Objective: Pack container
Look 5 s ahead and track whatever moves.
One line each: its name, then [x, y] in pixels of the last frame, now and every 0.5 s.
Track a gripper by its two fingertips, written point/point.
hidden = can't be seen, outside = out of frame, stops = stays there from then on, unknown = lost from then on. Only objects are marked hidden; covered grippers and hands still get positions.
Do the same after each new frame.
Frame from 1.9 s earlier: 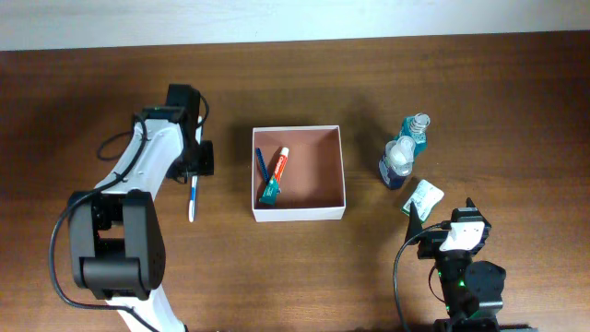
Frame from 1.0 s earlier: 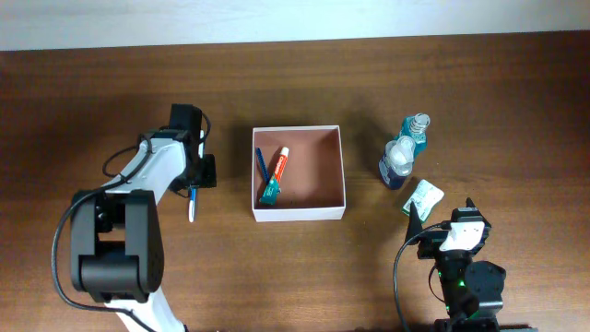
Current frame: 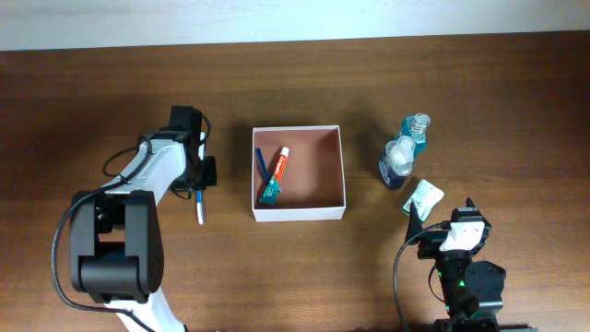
blue and white toothbrush: [197, 190] [194, 166] [229, 146] [249, 154] [269, 162] [271, 168] [272, 170] [269, 172] stops
robot's left gripper: [198, 186]/[200, 186] [197, 161]/[198, 161] [230, 143]/[231, 143] [252, 145]/[253, 145] [271, 157]/[272, 157] [272, 163]/[273, 163] [274, 163]/[275, 163] [269, 169]/[270, 169] stops

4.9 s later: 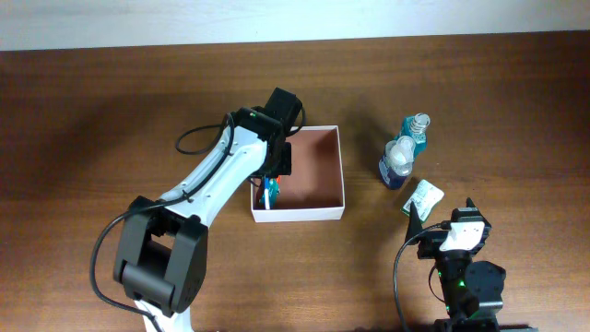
robot's left gripper: [266, 169]/[267, 169] [267, 168]/[268, 168] [265, 171]/[269, 171] [267, 173]/[267, 173] [269, 152]/[271, 152] [206, 144]/[214, 142] [138, 156]/[184, 141] [108, 163]/[154, 145] stops
robot's right gripper: [413, 204]/[461, 201] [413, 204]/[461, 201] [413, 204]/[461, 201] [413, 204]/[461, 201] [413, 204]/[461, 201] [413, 204]/[461, 201] [413, 204]/[461, 201] [413, 204]/[461, 201] [413, 204]/[461, 201] [413, 203]/[461, 200] [389, 210]/[423, 203]

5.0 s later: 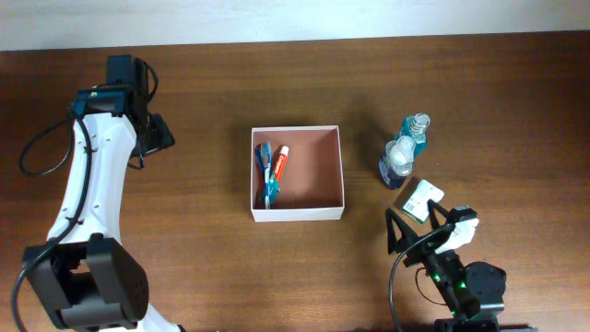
robot's right gripper: [389, 210]/[423, 203] [382, 220]/[408, 207] [400, 232]/[434, 228] [415, 236]/[452, 246] [408, 221]/[445, 239] [400, 208]/[435, 227] [408, 198]/[443, 217] [412, 193]/[448, 212] [409, 194]/[444, 213] [415, 195]/[442, 210] [426, 212]/[448, 224]

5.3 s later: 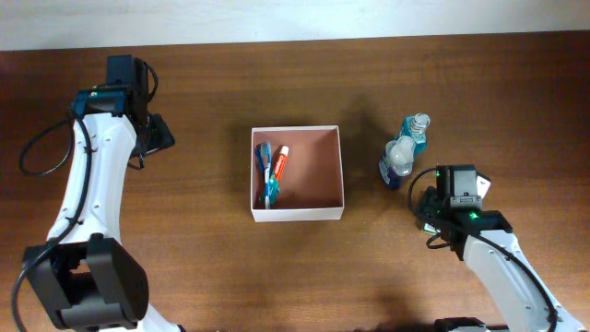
green and white soap box: [436, 212] hidden hidden [448, 231] [453, 236] [451, 230] [432, 218] [388, 195] [317, 176] [279, 168] [274, 170]
robot's right gripper: [429, 203]/[459, 220] [424, 218]/[458, 235] [443, 217]/[449, 220] [444, 230]/[448, 232] [445, 231]/[449, 232] [440, 232]/[444, 234] [430, 221]/[434, 222] [384, 199]/[388, 199] [307, 179]/[310, 178] [275, 170]/[278, 170] [271, 173]/[274, 172]

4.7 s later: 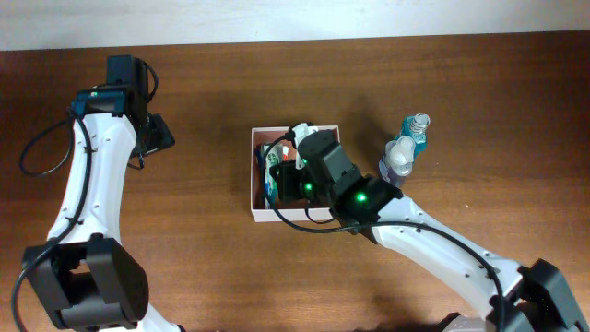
green and white soap box: [273, 167] [274, 172] [275, 177] [275, 178] [275, 177] [274, 178] [275, 182] [279, 186] stops
robot's right gripper: [272, 170]/[275, 169] [272, 175]/[275, 174] [273, 181]/[277, 180] [272, 180]/[275, 179] [272, 179]/[275, 179] [271, 180]/[275, 180] [266, 182]/[275, 181] [259, 182]/[274, 181] [274, 170]/[292, 166] [321, 169]/[346, 163] [376, 175]/[412, 171]

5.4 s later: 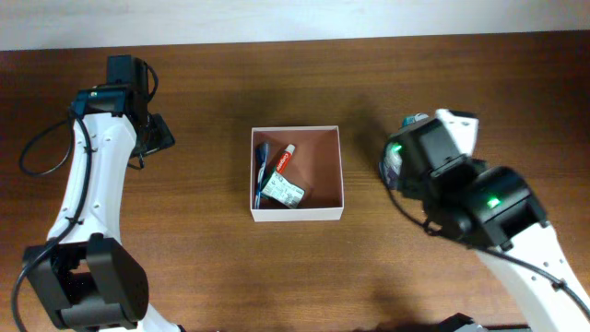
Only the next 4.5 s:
robot's right gripper: [421, 164]/[464, 171] [421, 149]/[465, 159] [397, 158]/[438, 159] [390, 159]/[427, 156] [389, 153]/[422, 150] [386, 152]/[417, 149] [382, 152]/[410, 149] [382, 154]/[407, 151] [385, 153]/[404, 151] [386, 153]/[401, 152]

